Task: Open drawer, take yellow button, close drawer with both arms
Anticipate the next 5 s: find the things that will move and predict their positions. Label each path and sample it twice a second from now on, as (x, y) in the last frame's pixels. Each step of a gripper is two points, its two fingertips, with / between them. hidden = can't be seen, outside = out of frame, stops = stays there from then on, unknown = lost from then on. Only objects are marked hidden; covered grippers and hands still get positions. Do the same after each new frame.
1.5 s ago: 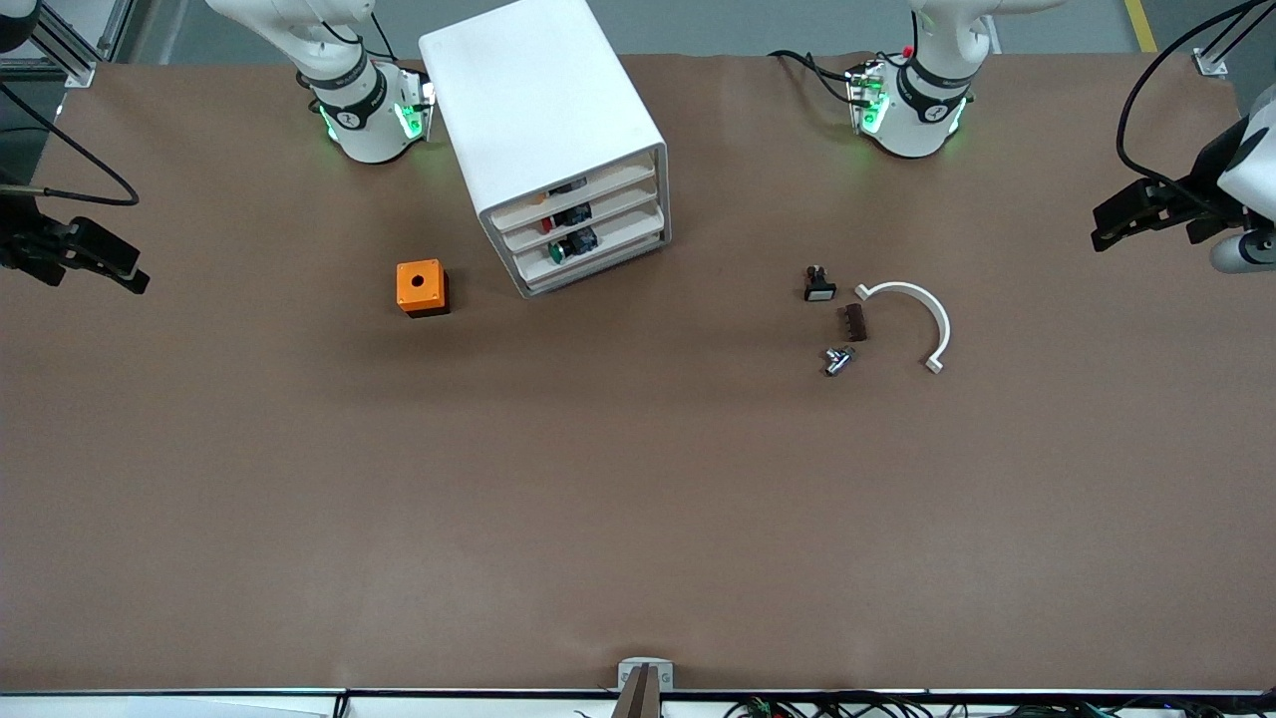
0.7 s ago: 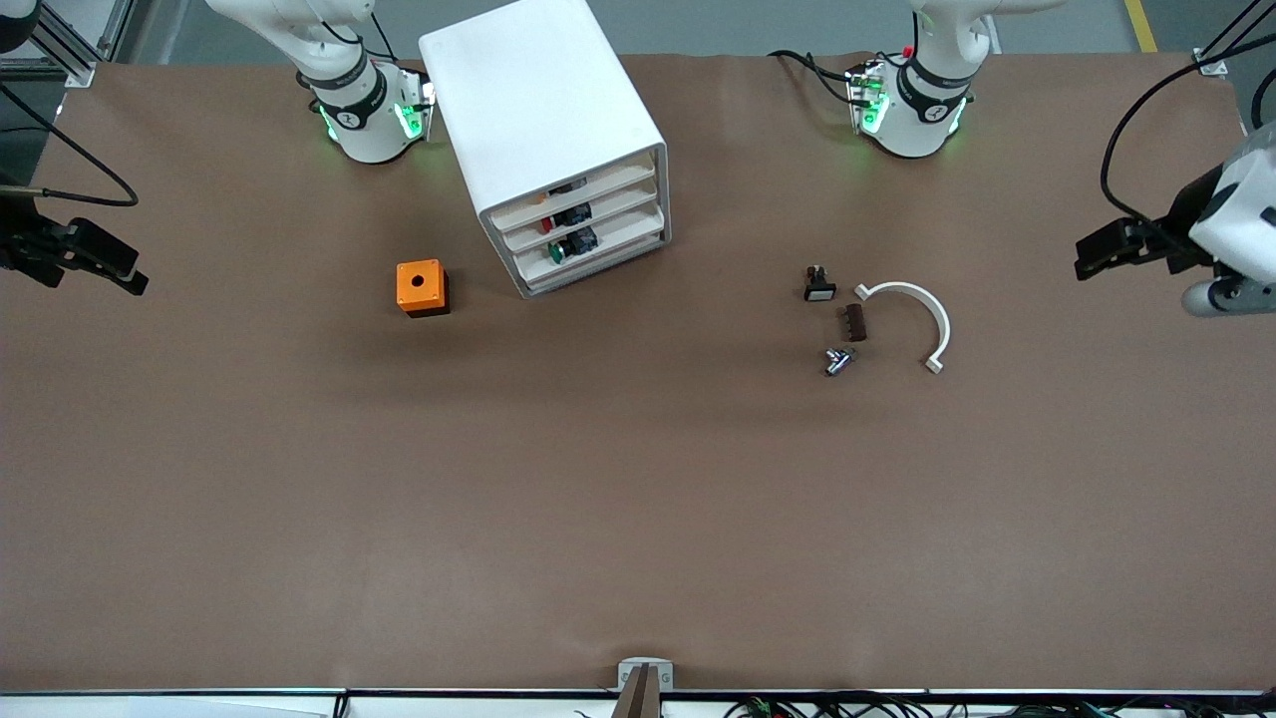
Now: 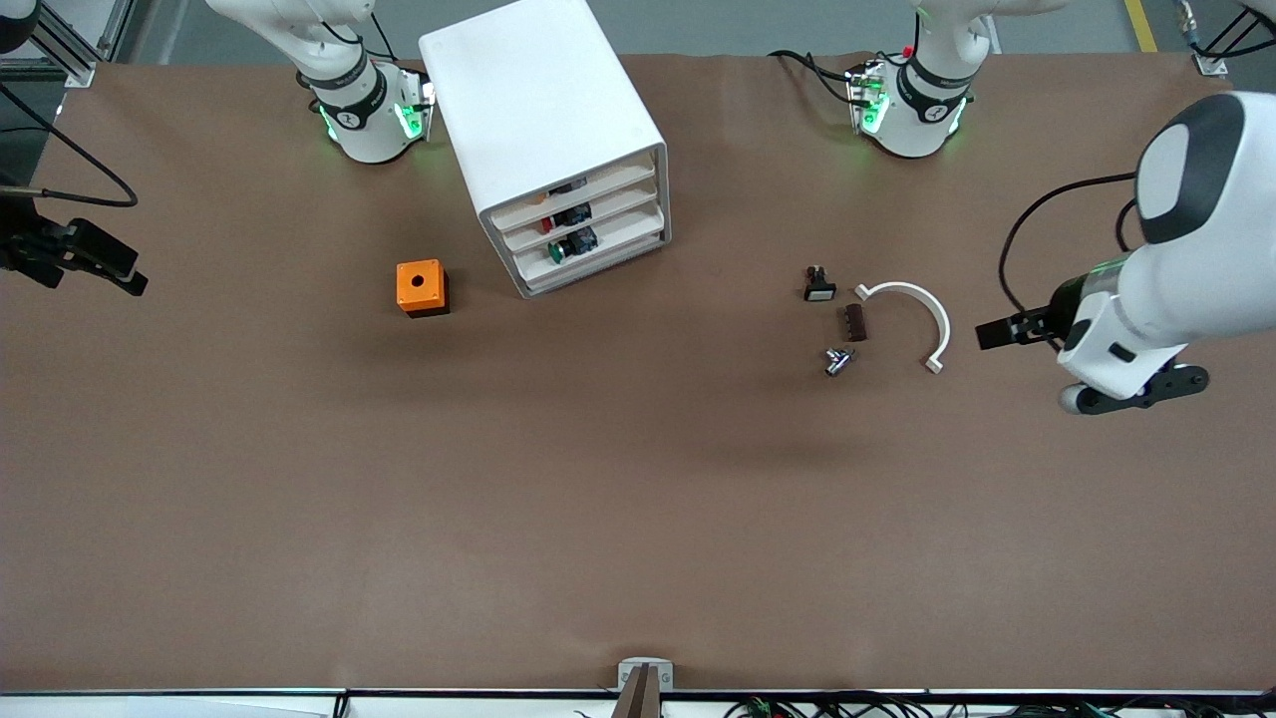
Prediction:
white top drawer: (548, 144) (548, 144) (548, 144) (548, 144) (548, 144) (548, 144) (548, 144) (548, 144) (554, 157) (572, 193) (588, 227)
yellow push button: (560, 184) (560, 184) (560, 184) (560, 184) (560, 184) (560, 184) (560, 184) (560, 184) (566, 195) (582, 229) (600, 265)
robot's left gripper: (983, 339)/(1053, 324) (885, 352)/(940, 318) (783, 336)/(826, 294) (698, 296)/(723, 243) (674, 275)/(678, 222) (647, 248)/(642, 200) (627, 216)/(618, 178) (617, 198)/(610, 171) (615, 188)/(613, 182) (645, 243)/(643, 237) (665, 278)/(663, 259)
robot's right gripper: (62, 281)/(140, 288) (72, 292)/(149, 297) (75, 295)/(152, 300) (87, 288)/(161, 298) (95, 288)/(170, 297) (100, 287)/(175, 296) (102, 288)/(176, 297) (103, 288)/(177, 297) (107, 285)/(181, 295) (113, 286)/(186, 296) (148, 279)/(215, 296)

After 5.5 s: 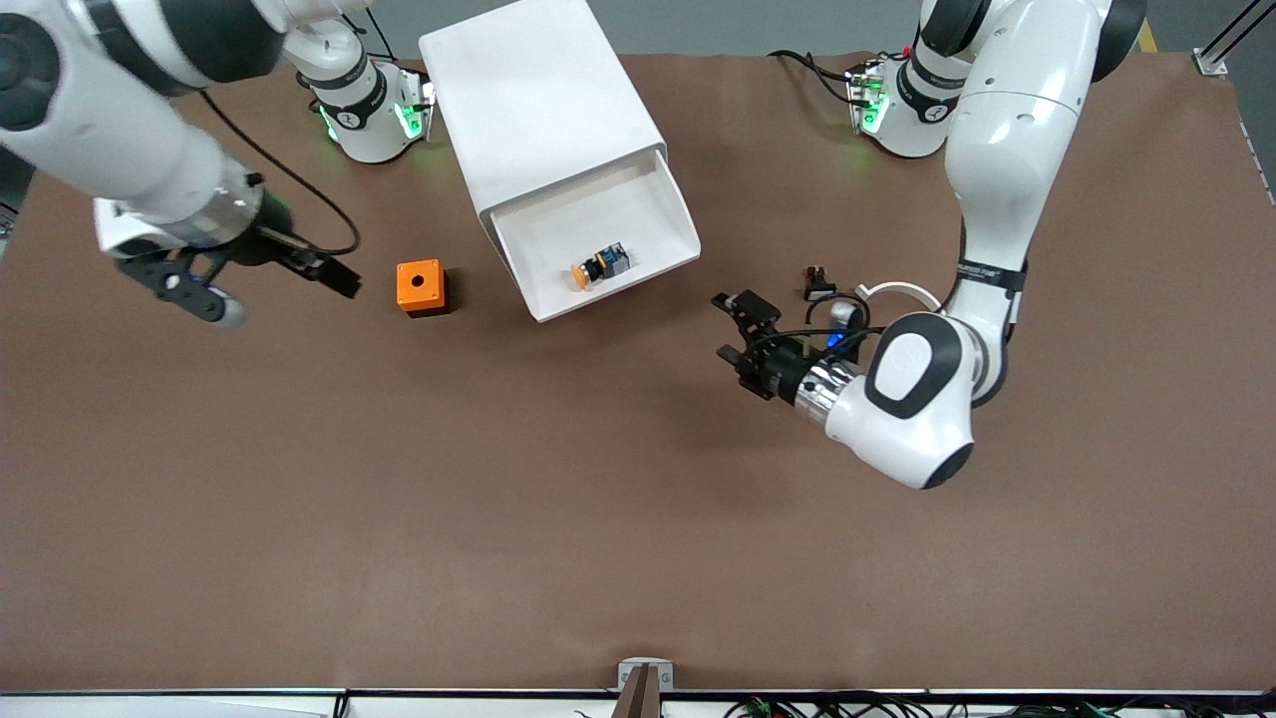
white top drawer: (588, 227) (588, 227) (588, 227) (588, 227) (588, 227) (588, 227) (588, 227) (588, 227) (586, 224) (572, 195) (559, 167)
yellow push button: (600, 265) (600, 265) (600, 265) (600, 265) (597, 269) (488, 312) (354, 372) (279, 430) (264, 462) stops
robot's left gripper: (719, 346)/(714, 299) (793, 392)/(791, 338) (826, 431)/(819, 371) (831, 434)/(831, 372) (818, 429)/(829, 366) (799, 432)/(829, 376) (775, 418)/(821, 379) (732, 399)/(785, 372) (639, 320)/(696, 307) (609, 269)/(664, 258) (588, 230)/(643, 220)
robot's right gripper: (294, 257)/(352, 289) (462, 244)/(509, 283) (550, 238)/(589, 280) (591, 235)/(626, 275) (601, 257)/(614, 272) (512, 290)/(529, 304) (352, 351)/(373, 360) (264, 421)/(285, 424) (255, 449)/(274, 452) (260, 458)/(278, 460) (259, 455)/(283, 457)

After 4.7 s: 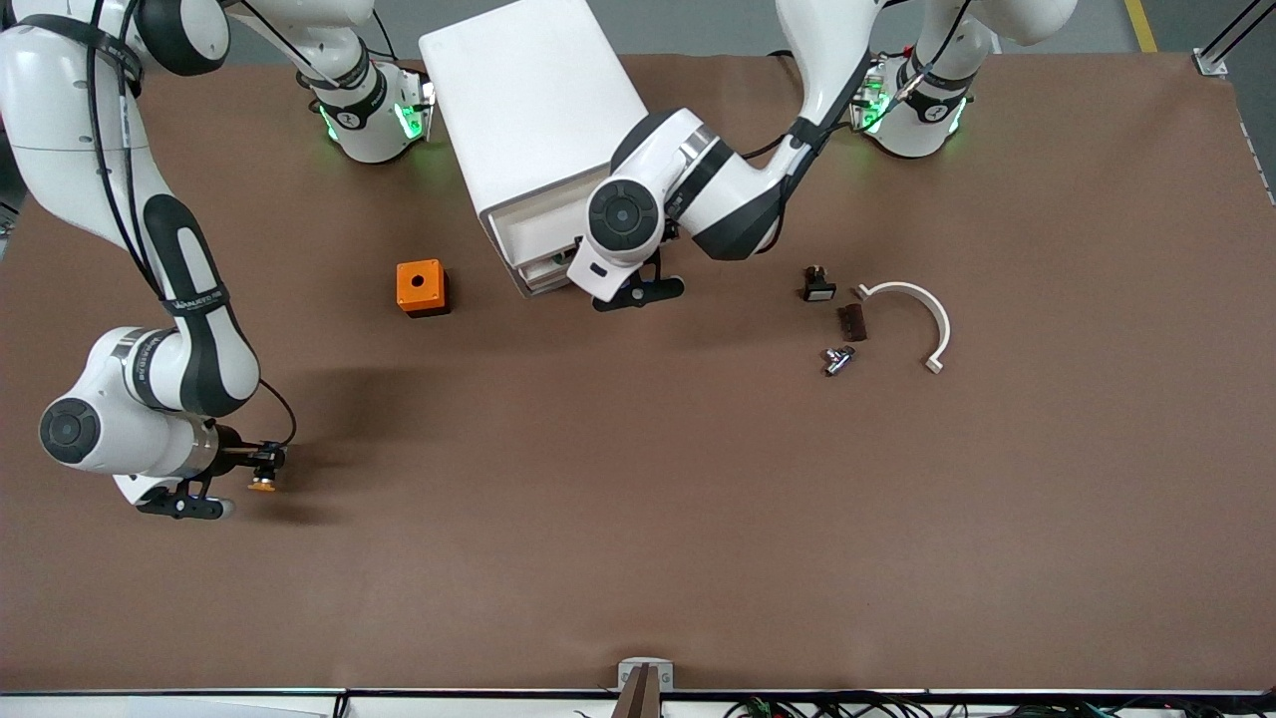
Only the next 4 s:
white top drawer: (562, 174) (557, 162) (552, 151) stops
robot's left gripper: (598, 248)/(653, 237) (584, 223)/(639, 213) (585, 220)/(639, 210) (589, 209)/(643, 199) (604, 226)/(658, 215) (744, 361)/(800, 334) (851, 392)/(916, 370) (966, 361)/(1040, 341) (1027, 294)/(1106, 278)
robot's right gripper: (260, 457)/(278, 458) (250, 455)/(289, 458) (197, 452)/(254, 455) (144, 404)/(214, 404) (92, 331)/(168, 330) (91, 287)/(166, 290) stops

